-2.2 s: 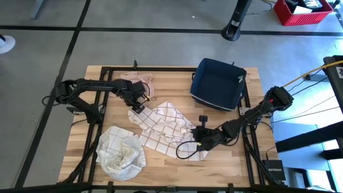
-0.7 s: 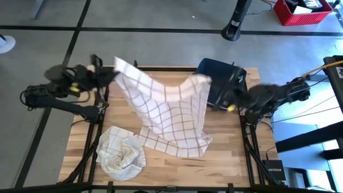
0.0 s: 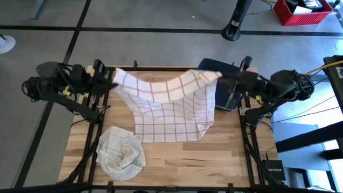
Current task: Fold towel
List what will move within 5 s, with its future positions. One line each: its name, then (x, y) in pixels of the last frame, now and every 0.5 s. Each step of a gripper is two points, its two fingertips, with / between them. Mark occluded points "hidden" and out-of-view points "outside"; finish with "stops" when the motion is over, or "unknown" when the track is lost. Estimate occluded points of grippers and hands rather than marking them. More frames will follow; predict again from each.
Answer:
white and brown checkered towel: (169, 105) (163, 83) (158, 62) (166, 78) (162, 120) (163, 133) (163, 129) (164, 128) (165, 128) (165, 129) (167, 134)
robot's left gripper: (119, 85)/(119, 85) (117, 59)/(117, 59) (89, 24)/(90, 24) (113, 73)/(113, 73) (127, 136)/(127, 136) (133, 153)/(133, 154) (135, 127)/(135, 128) (129, 116)/(130, 117) (139, 128)/(141, 133) (140, 141)/(142, 145) (146, 147)/(146, 151)
robot's right gripper: (212, 76)/(212, 75) (211, 57)/(211, 57) (208, 15)/(208, 14) (207, 56)/(207, 56) (195, 121)/(195, 121) (198, 156)/(198, 156) (198, 129)/(198, 129) (201, 121)/(202, 118) (186, 132)/(187, 124) (201, 141)/(200, 135) (207, 152)/(207, 146)

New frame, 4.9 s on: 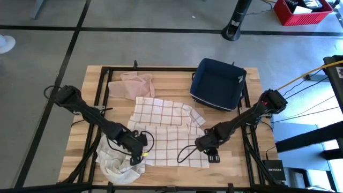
robot's left gripper: (143, 150)/(143, 155) (148, 122)/(149, 127) (135, 132)/(137, 135) (135, 132)/(136, 136) (136, 133)/(137, 136) (138, 111)/(140, 115) (134, 108)/(137, 111) (136, 105)/(139, 107) (136, 95)/(139, 97) (134, 77)/(138, 78) (135, 98)/(137, 101)
robot's right gripper: (209, 154)/(208, 149) (188, 118)/(189, 113) (187, 117)/(187, 111) (193, 105)/(191, 101) (192, 118)/(190, 113) (189, 128)/(190, 122) (191, 136)/(191, 131) (195, 139)/(195, 134) (186, 137)/(186, 131) stops

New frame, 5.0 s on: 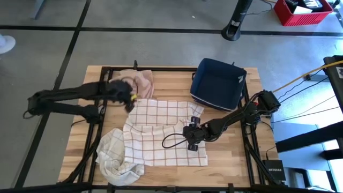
robot's left gripper: (135, 98)/(137, 101) (132, 125)/(133, 129) (130, 125)/(131, 129) (129, 117)/(131, 121) (138, 120)/(139, 124) (131, 120)/(133, 124) (130, 121)/(132, 124) (130, 121)/(132, 124) (134, 122)/(135, 125) (137, 123)/(138, 127) (137, 122)/(138, 126)
robot's right gripper: (185, 137)/(186, 131) (185, 137)/(186, 131) (196, 137)/(196, 131) (194, 131)/(194, 125) (198, 116)/(198, 111) (199, 114)/(199, 109) (200, 110)/(199, 105) (204, 112)/(202, 108) (201, 112)/(200, 107) (193, 124)/(193, 118) (188, 120)/(189, 116)

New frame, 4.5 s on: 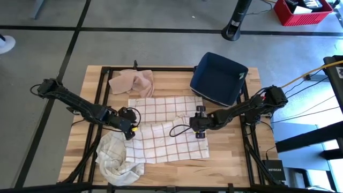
robot's left gripper: (137, 123)/(138, 127) (137, 122)/(138, 126) (136, 122)/(138, 126) (135, 122)/(137, 125) (140, 139)/(140, 143) (132, 123)/(134, 126) (120, 129)/(122, 132) (135, 137)/(136, 141) (131, 145)/(132, 149) (140, 147)/(139, 152) (133, 138)/(133, 143)
robot's right gripper: (193, 124)/(193, 118) (188, 120)/(189, 116) (194, 126)/(194, 126) (200, 131)/(200, 131) stops

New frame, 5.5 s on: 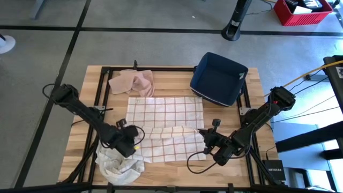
robot's left gripper: (134, 134)/(135, 138) (136, 136)/(136, 142) (137, 135)/(137, 140) (136, 134)/(136, 135) (129, 114)/(129, 114) (123, 105)/(123, 105) (124, 101)/(124, 101) (125, 103)/(125, 103) (124, 102)/(126, 104) (128, 108)/(131, 113) (133, 133)/(135, 137)
robot's right gripper: (198, 130)/(198, 130) (198, 130)/(198, 130) (198, 130)/(198, 130) (198, 130)/(198, 130) (197, 121)/(197, 121) (200, 108)/(200, 108) (202, 101)/(202, 101) (201, 100)/(201, 100) (199, 100)/(200, 98) (199, 113)/(201, 107) (200, 138)/(200, 132)

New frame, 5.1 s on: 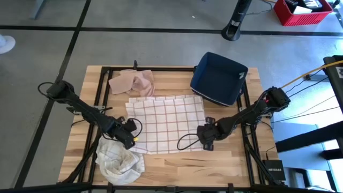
white and brown checkered towel: (166, 125) (170, 128) (174, 131) (178, 145) (177, 150) stops
robot's left gripper: (132, 132)/(134, 136) (139, 128)/(140, 132) (142, 127)/(144, 131) (145, 149)/(146, 153) (141, 114)/(143, 118) (133, 123)/(136, 126) (138, 123)/(141, 124) (139, 118)/(142, 121) (140, 120)/(140, 120) (142, 113)/(143, 113) (142, 113)/(143, 114)
robot's right gripper: (203, 139)/(204, 132) (210, 155)/(211, 149) (197, 135)/(198, 129) (207, 160)/(207, 154) (199, 135)/(199, 128) (196, 133)/(198, 127) (196, 133)/(198, 127) (196, 133)/(197, 127) (201, 133)/(202, 127) (216, 128)/(218, 123) (215, 128)/(217, 124)

